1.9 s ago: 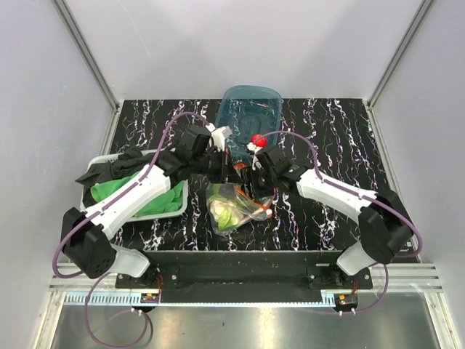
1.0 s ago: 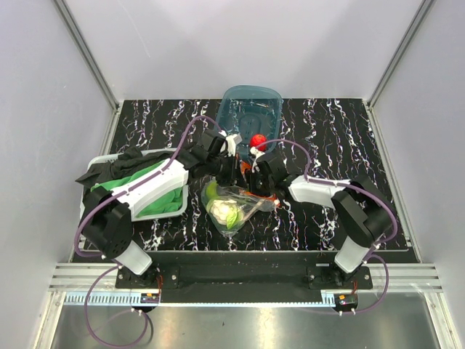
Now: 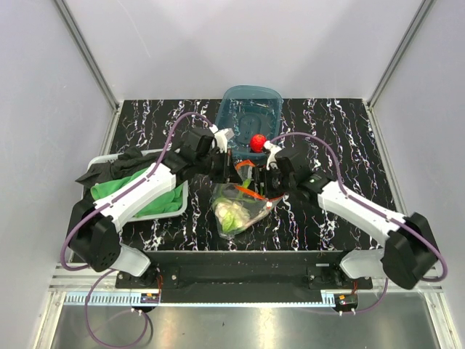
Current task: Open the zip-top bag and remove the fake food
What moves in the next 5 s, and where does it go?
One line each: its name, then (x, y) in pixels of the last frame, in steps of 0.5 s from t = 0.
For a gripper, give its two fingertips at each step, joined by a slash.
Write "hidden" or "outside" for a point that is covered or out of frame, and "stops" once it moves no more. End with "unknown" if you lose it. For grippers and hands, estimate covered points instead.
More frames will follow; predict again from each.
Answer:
clear zip-top bag with orange zipper: (243, 200) (251, 201) (247, 200) (241, 197) (241, 195) (247, 195) (254, 197) (257, 200) (259, 203) (256, 201) (255, 201)
bumpy green fake fruit: (246, 185) (248, 164) (247, 131) (250, 125) (242, 135) (232, 135) (232, 135) hidden hidden hidden hidden
fake spring onion: (250, 217) (261, 216) hidden hidden hidden hidden hidden hidden (268, 215) stops
fake cauliflower: (232, 216) (244, 219) (245, 220) (241, 218) (239, 217) (242, 215) (246, 213) stops
smooth green fake apple: (227, 195) (244, 196) (244, 194) (237, 193) (236, 192) (241, 191) (248, 190) (243, 192) (236, 194) stops
robot's left gripper: (242, 182)/(242, 182) (239, 182)/(239, 182) (232, 184)/(232, 184) (224, 181)/(224, 181) (223, 178)/(223, 178) (235, 172)/(235, 172) (251, 173)/(251, 173) (264, 175)/(264, 175) (274, 176)/(274, 176) (261, 169)/(261, 169) (263, 170)/(263, 170)
robot's right gripper: (246, 196)/(260, 193) (246, 175)/(261, 171) (242, 127)/(259, 125) (246, 134)/(261, 134) (242, 137)/(261, 138) (262, 139)/(275, 139) (252, 178)/(254, 178) (253, 185)/(255, 186) (247, 193)/(259, 197) (249, 189)/(260, 193) (247, 190)/(257, 195)

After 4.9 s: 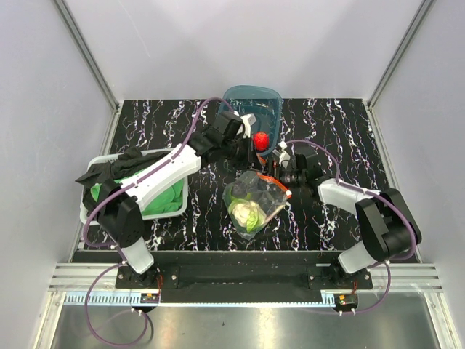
clear zip-top bag with orange zipper: (256, 201) (253, 200) (250, 200) (246, 202) (243, 204) (243, 205) (243, 204) (247, 204) (247, 204) (247, 204) (248, 198)
small dark purple fake fruit: (240, 191) (239, 192) (235, 193) (231, 196) (227, 200) (231, 202) (235, 205) (234, 206) (236, 202) (242, 197) (249, 179)
fake spring onion: (269, 216) (268, 215) (265, 213) (263, 212) (260, 212) (260, 209) (261, 207) (267, 212) (267, 212) (267, 212) (269, 208)
smooth green fake apple: (237, 194) (236, 195) (234, 197) (230, 200) (223, 201) (224, 204) (225, 208) (228, 208) (229, 207) (228, 207) (233, 199)
robot's left gripper: (263, 170)/(263, 170) (259, 167)/(259, 167) (249, 168)/(249, 168) (245, 169)/(245, 169) (250, 178)/(250, 178) (261, 173)/(261, 173) (260, 169)/(260, 169) (247, 179)/(247, 179) (253, 174)/(253, 174) (253, 175)/(253, 175) (240, 184)/(240, 184)
robot's right gripper: (247, 190)/(257, 196) (242, 187)/(251, 194) (235, 188)/(242, 194) (230, 188)/(236, 193) (231, 186)/(231, 186) (227, 191)/(233, 195) (225, 196)/(234, 201) (232, 195)/(244, 199) (228, 200)/(240, 204) (230, 200)/(237, 203) (242, 186)/(250, 188)

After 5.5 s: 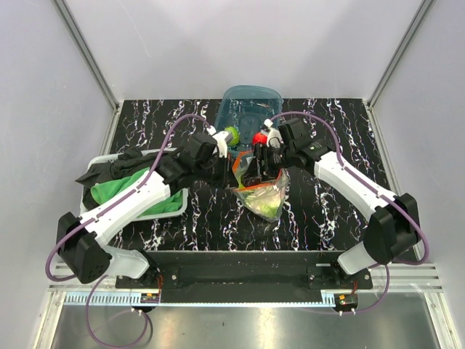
clear zip-top bag with orange zipper: (260, 186) (255, 187) (253, 188) (243, 187) (238, 185) (241, 186) (249, 187) (250, 187) (251, 187) (253, 189) (249, 195)
small dark purple fake fruit: (251, 178) (251, 177) (249, 158) (256, 118) (244, 138) (240, 142) hidden hidden hidden hidden hidden
fake spring onion: (276, 198) (274, 198) (270, 198) (261, 201) (254, 202) (258, 200) (265, 195) (266, 198) (265, 200) (267, 201) (264, 205)
fake cauliflower: (263, 203) (259, 204) (257, 206) (249, 206) (238, 205) (240, 204) (243, 203) (245, 202) (246, 203) (247, 203) (244, 208)
smooth green fake apple: (247, 189) (238, 188) (243, 183) (236, 183) (222, 187) (224, 186) (231, 183) (235, 181) (235, 182) (238, 181) (230, 187)
robot's left gripper: (238, 184)/(238, 184) (246, 178)/(246, 178) (233, 180)/(233, 180) (219, 180)/(219, 180) (224, 173)/(224, 173) (228, 171)/(228, 171) (248, 173)/(248, 173) (253, 171)/(253, 171) (255, 171)/(255, 171) stops
robot's right gripper: (244, 180)/(253, 181) (240, 183)/(251, 183) (242, 157)/(253, 157) (251, 116)/(262, 116) (238, 134)/(258, 132) (251, 140)/(273, 139) (246, 162)/(257, 160) (262, 183)/(263, 183) (269, 189)/(271, 189) (276, 191)/(282, 191) (268, 188)/(278, 189)

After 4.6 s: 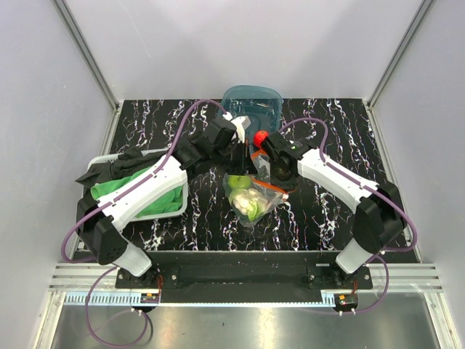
clear zip-top bag with orange zipper: (254, 189) (248, 196) (245, 198) (245, 199) (252, 198) (257, 196) (255, 196) (250, 196) (241, 196) (237, 199) (236, 197)
fake spring onion: (267, 201) (263, 205) (261, 205) (261, 205) (263, 197) (270, 184) (267, 173) (258, 148) (247, 117) (232, 79) (235, 104)
fake cauliflower: (248, 203) (243, 209) (242, 210) (243, 212) (245, 208) (251, 203) (249, 207) (248, 214) (243, 215) (240, 216) (237, 215)
smooth green fake apple: (239, 181) (229, 189) (226, 192) (226, 195) (231, 194) (239, 192) (237, 193) (236, 192) (235, 192) (234, 192) (230, 190)
robot's left gripper: (256, 172)/(256, 172) (257, 174)/(257, 174) (257, 177)/(257, 177) (254, 180)/(254, 180) (252, 178)/(252, 178) (250, 182)/(250, 182) (250, 182)/(250, 182) (242, 183)/(242, 183) (222, 190)/(222, 190) (214, 191)/(214, 191) (215, 190)/(215, 190)
robot's right gripper: (277, 192)/(284, 192) (265, 189)/(275, 190) (265, 191)/(271, 192) (266, 187)/(266, 187) (267, 174)/(267, 174) (269, 167)/(269, 167) (268, 158)/(268, 158) (264, 127)/(264, 127) (265, 88)/(265, 88) (263, 53)/(263, 53) (258, 86)/(258, 86)

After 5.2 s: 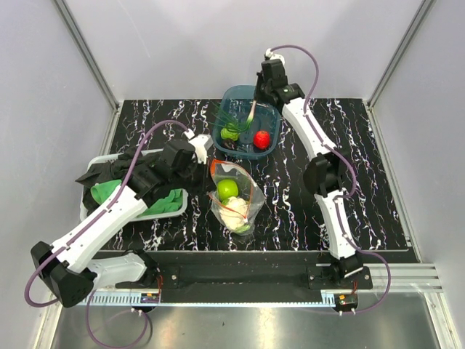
clear zip-top bag with orange zipper: (236, 196) (237, 195) (238, 193) (240, 192) (240, 193) (240, 194) (240, 194) (244, 191) (245, 181) (242, 169) (241, 172)
fake spring onion: (236, 118) (242, 122) (246, 124) stops
fake cauliflower: (235, 214) (233, 213) (234, 213) (237, 214) (239, 214) (240, 212) (240, 213) (243, 197) (244, 175) (243, 148) (239, 109)
smooth green fake apple: (227, 189) (226, 190) (225, 190) (224, 191) (223, 192) (222, 193) (222, 193) (226, 190) (235, 185) (246, 181) (246, 187)
robot's left gripper: (216, 188)/(216, 188) (217, 187)/(217, 187) (223, 183)/(223, 183) (235, 176)/(235, 176) (237, 179)/(237, 179) (240, 178)/(240, 178) (241, 179)/(241, 179) (241, 179)/(241, 179) (235, 181)/(235, 181) (228, 178)/(228, 178) (225, 176)/(225, 176)
robot's right gripper: (258, 95)/(258, 95) (255, 104)/(275, 107) (247, 136)/(270, 137) (236, 166)/(257, 164) (241, 178)/(245, 178) (236, 193)/(247, 193) (236, 200)/(244, 200) (238, 194)/(238, 194) (233, 159)/(233, 159) (235, 126)/(235, 126) (234, 86)/(234, 86)

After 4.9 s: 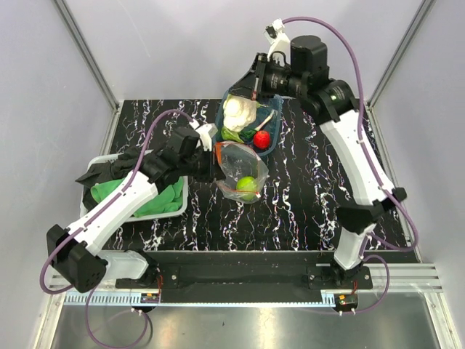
clear zip-top bag with orange zipper: (241, 172) (237, 176) (233, 179) (232, 179) (233, 181) (238, 187) (241, 201) (242, 200) (246, 203) (250, 206) (253, 208)
fake cauliflower: (239, 115) (243, 103) (249, 108) stops
smooth green fake apple: (247, 187) (245, 189) (239, 193) (229, 200) (229, 202) (239, 208) (242, 223) (241, 228) (245, 225) (252, 224) (259, 226)
robot's left gripper: (225, 177)/(225, 177) (218, 185)/(218, 185) (214, 187)/(214, 187) (226, 174)/(226, 174) (242, 167)/(242, 167) (255, 164)/(255, 164) (254, 166)/(257, 165) (224, 184)/(231, 184) (235, 233)/(235, 233) (240, 229)/(240, 229) (240, 222)/(241, 222)
robot's right gripper: (231, 90)/(231, 90) (249, 89)/(249, 89) (249, 101)/(257, 107) (254, 126)/(263, 129) (249, 166)/(250, 166) (243, 184)/(244, 184) (248, 204)/(253, 205) (246, 202)/(253, 203) (243, 204)/(253, 206) (245, 211)/(258, 213) (248, 213)/(266, 216)

